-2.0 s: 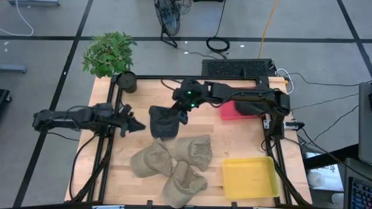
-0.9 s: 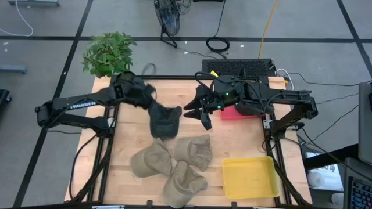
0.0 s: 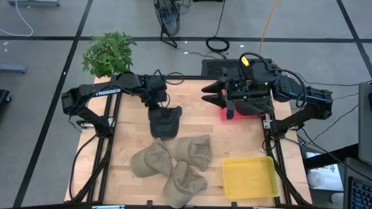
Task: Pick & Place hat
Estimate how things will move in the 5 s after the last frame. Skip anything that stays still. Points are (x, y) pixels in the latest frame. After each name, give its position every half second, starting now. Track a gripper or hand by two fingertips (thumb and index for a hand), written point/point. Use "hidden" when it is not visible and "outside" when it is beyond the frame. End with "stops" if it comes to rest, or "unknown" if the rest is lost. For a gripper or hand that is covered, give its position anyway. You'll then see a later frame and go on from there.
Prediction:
black baseball cap: (164, 122) (164, 122) (164, 122) (164, 122) (164, 122) (164, 122) (164, 121) (170, 117) (178, 112) (188, 117) (196, 115)
robot's left gripper: (158, 109)/(159, 111) (157, 118)/(157, 119) (155, 116)/(155, 122) (159, 114)/(159, 122) (161, 117)/(161, 124) (157, 121)/(158, 128) (159, 121)/(159, 125) (159, 122)/(159, 123) (174, 114)/(174, 114) (183, 117)/(183, 117) (189, 116)/(189, 116)
robot's right gripper: (201, 97)/(201, 91) (204, 101)/(204, 95) (211, 94)/(211, 89) (216, 92)/(216, 88) (217, 93)/(217, 89) (221, 92)/(221, 88) (221, 91)/(221, 87) (225, 93)/(226, 89) (230, 93)/(231, 89) (221, 106)/(222, 103) (210, 108)/(211, 103)

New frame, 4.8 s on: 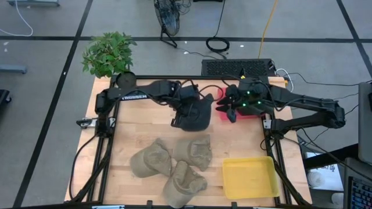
black baseball cap: (196, 114) (197, 118) (202, 119) (205, 118) (204, 118) (205, 120) (205, 120) (205, 119) (205, 117) (203, 105) (223, 87)
robot's left gripper: (189, 114)/(189, 114) (190, 118)/(190, 118) (193, 120)/(193, 120) (199, 113)/(199, 114) (197, 117)/(197, 117) (199, 117)/(199, 117) (199, 116)/(199, 116) (199, 115)/(199, 116) (200, 113)/(200, 114) (199, 90)/(200, 96) (188, 88)/(190, 97)
robot's right gripper: (214, 108)/(215, 104) (206, 112)/(206, 106) (205, 112)/(205, 106) (206, 114)/(206, 108) (208, 117)/(207, 111) (207, 120)/(206, 114) (205, 120)/(204, 115) (205, 118)/(205, 117) (205, 115)/(205, 115) (204, 109)/(204, 109) (221, 85)/(221, 85)

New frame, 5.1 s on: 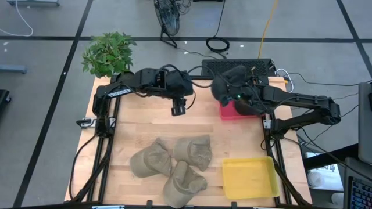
black baseball cap: (228, 84) (259, 85) (252, 92) (250, 94) (248, 93) (249, 94) (250, 94) (250, 95) (249, 96) (245, 97) (244, 97)
robot's right gripper: (225, 86)/(225, 86) (254, 90)/(254, 90) (244, 98)/(244, 98) (240, 97)/(240, 97) (239, 99)/(239, 99) (238, 100)/(238, 100) (242, 101)/(242, 101) (243, 104)/(243, 104) (240, 105)/(240, 105) (235, 108)/(237, 106) (234, 101)/(237, 99)

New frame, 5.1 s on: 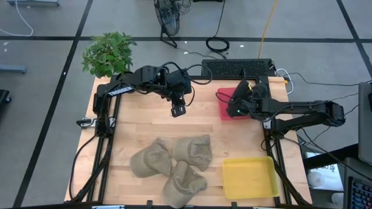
human hand: outside outside outside outside outside outside (56, 108)/(57, 114) (88, 67)/(86, 72) (121, 36)/(118, 40) (160, 43)/(157, 47) (168, 44)/(165, 48)
robot's left gripper: (183, 96)/(185, 103) (183, 96)/(185, 103) (187, 97)/(189, 105) (197, 106)/(198, 113) (166, 125)/(163, 133) (153, 121)/(155, 128) (167, 137)/(168, 144) (171, 135)/(172, 142) (173, 138)/(175, 144) (172, 142)/(174, 149) (169, 141)/(169, 149)
robot's right gripper: (233, 98)/(237, 96) (236, 93)/(240, 91) (223, 80)/(226, 77) (214, 83)/(214, 80) (204, 120)/(203, 117) (203, 115)/(205, 111) (201, 118)/(202, 114) (200, 139)/(201, 135) (200, 153)/(200, 148) (203, 158)/(204, 153) (199, 161)/(200, 154)

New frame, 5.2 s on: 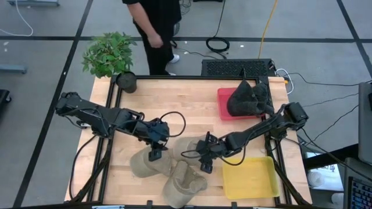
tan baseball cap: (194, 152) (194, 152) (193, 152) (193, 152) (192, 152) (193, 150) (194, 143) (202, 141) (217, 138) (234, 153) (249, 168)
human hand: (162, 43)/(160, 47) (152, 46)/(149, 50) (154, 41)/(152, 45) (161, 38)/(159, 42) (173, 44)/(170, 48) (184, 51)/(181, 54) (198, 45)/(195, 49) (243, 31)/(239, 37) (283, 12)/(279, 18) (301, 9)/(296, 16) (325, 13)/(318, 19)
robot's right gripper: (198, 160)/(199, 153) (196, 159)/(197, 152) (196, 159)/(198, 153) (196, 164)/(197, 158) (196, 160)/(196, 158) (199, 158)/(199, 158) (196, 140)/(196, 140) (205, 136)/(205, 136) (224, 136)/(224, 136) (242, 155)/(242, 155) (258, 168)/(258, 168)

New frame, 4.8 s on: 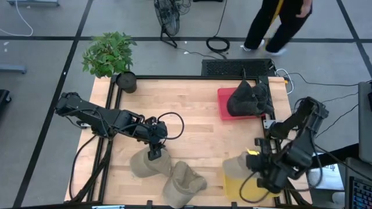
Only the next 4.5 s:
tan baseball cap: (244, 165) (258, 172) (262, 173) (263, 175) stops
human hand: (309, 10)/(303, 17) (348, 16)/(341, 22) outside outside outside outside outside outside outside outside
robot's right gripper: (250, 163)/(250, 163) (265, 170)/(265, 170) (268, 176)/(268, 176) (271, 186)/(271, 186) (273, 191)/(273, 191) (277, 189)/(277, 189) (278, 190)/(278, 189) (275, 193)/(277, 188) (269, 181)/(273, 174) (241, 151)/(246, 145)

